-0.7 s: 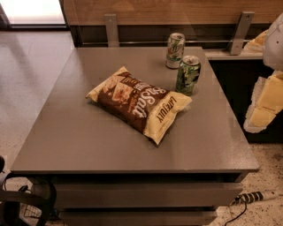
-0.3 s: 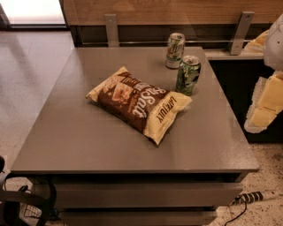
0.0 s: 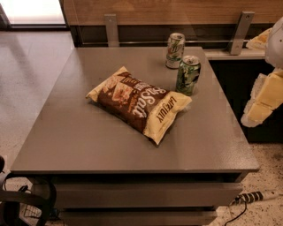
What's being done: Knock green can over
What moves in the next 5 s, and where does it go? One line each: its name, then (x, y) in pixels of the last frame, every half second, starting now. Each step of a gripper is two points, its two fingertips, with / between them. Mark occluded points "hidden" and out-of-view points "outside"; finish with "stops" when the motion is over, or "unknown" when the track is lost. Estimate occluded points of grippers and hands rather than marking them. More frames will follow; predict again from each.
robot gripper: (248, 123)/(247, 45) (231, 107)/(253, 46) (218, 93)/(253, 46) (209, 85)/(250, 48) (205, 83)/(244, 51) (195, 86)/(232, 56) (185, 89)/(220, 61) (177, 91)/(211, 64) (174, 90)/(207, 64) (173, 83)/(198, 65) (176, 79)/(191, 66)

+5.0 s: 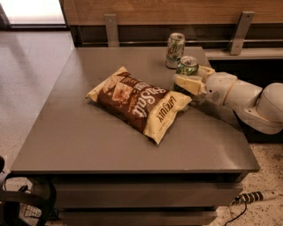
green soda can: (186, 76) (185, 76) (187, 74) (190, 71) (194, 67) (197, 63) (197, 65) (195, 68) (191, 76) (185, 84) (181, 86)
robot gripper: (176, 79)/(191, 66) (175, 78)/(190, 66) (177, 76)/(191, 64) (181, 73)/(194, 61) (184, 71)/(195, 58) (186, 68)/(196, 54) (186, 70)/(195, 56) (184, 74)/(192, 60) (182, 82)/(188, 68) (177, 91)/(183, 77) (174, 93)/(179, 79)

